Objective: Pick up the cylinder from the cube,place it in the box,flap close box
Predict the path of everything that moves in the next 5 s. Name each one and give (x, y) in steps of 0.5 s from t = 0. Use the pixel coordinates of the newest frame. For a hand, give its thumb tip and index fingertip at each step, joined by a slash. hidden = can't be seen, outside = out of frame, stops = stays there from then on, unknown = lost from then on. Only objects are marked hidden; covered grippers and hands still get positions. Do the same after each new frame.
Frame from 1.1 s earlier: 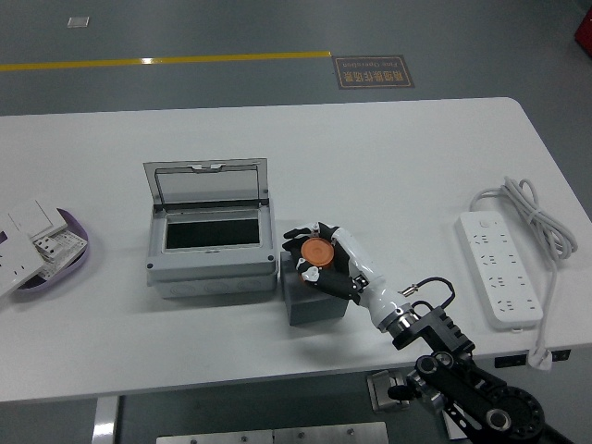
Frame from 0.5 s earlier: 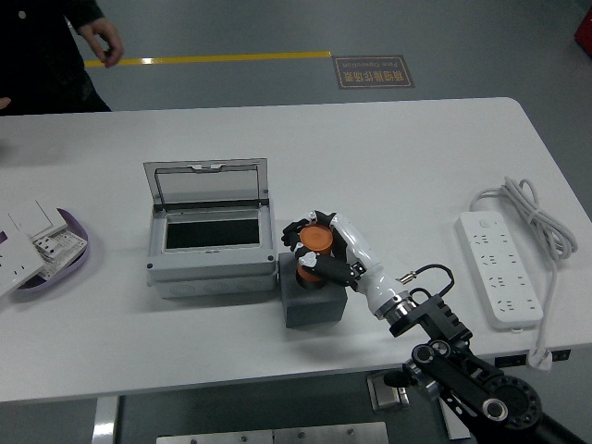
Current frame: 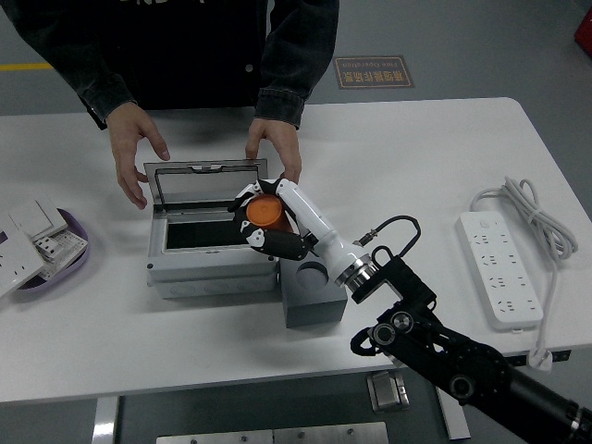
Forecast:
orange cylinder: (271, 220) (235, 226) (231, 228) (238, 230) (222, 238) (187, 241) stops
transparent box lid: (207, 182) (207, 182) (207, 182) (207, 182) (207, 183) (206, 185) (206, 186) (207, 198) (213, 228) stops
robot hand: (243, 227)/(229, 209) (201, 241)/(194, 220) (198, 244)/(186, 222) (209, 244)/(191, 217) (198, 246)/(183, 198) (181, 211)/(176, 147) (224, 188)/(217, 134) (222, 229)/(213, 179) (223, 273)/(213, 226) (246, 235)/(242, 195) (310, 173)/(312, 136)
human hand on the left: (167, 158)/(142, 207) (176, 163)/(150, 214) (177, 163)/(151, 215) (178, 163)/(151, 215) (178, 163)/(151, 215) (179, 164)/(151, 215) (179, 166)/(151, 215) (179, 168)/(150, 215) (172, 171)/(148, 218) outside outside
human hand on the right: (251, 158)/(292, 188) (241, 160)/(277, 201) (243, 160)/(275, 206) (244, 160)/(277, 203) (245, 160)/(277, 203) (246, 160)/(276, 204) (245, 162)/(275, 207) (246, 164)/(276, 207) (221, 164)/(248, 192) (118, 115)/(126, 126) outside

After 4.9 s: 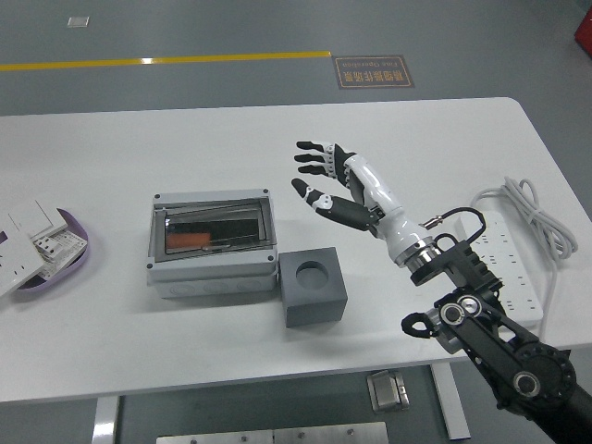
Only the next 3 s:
robot hand: (293, 181)/(297, 144) (380, 140)/(374, 104) (430, 126)/(426, 85) (430, 138)/(427, 102) (438, 154)/(435, 125) (439, 163)/(440, 131) (462, 162)/(455, 133)

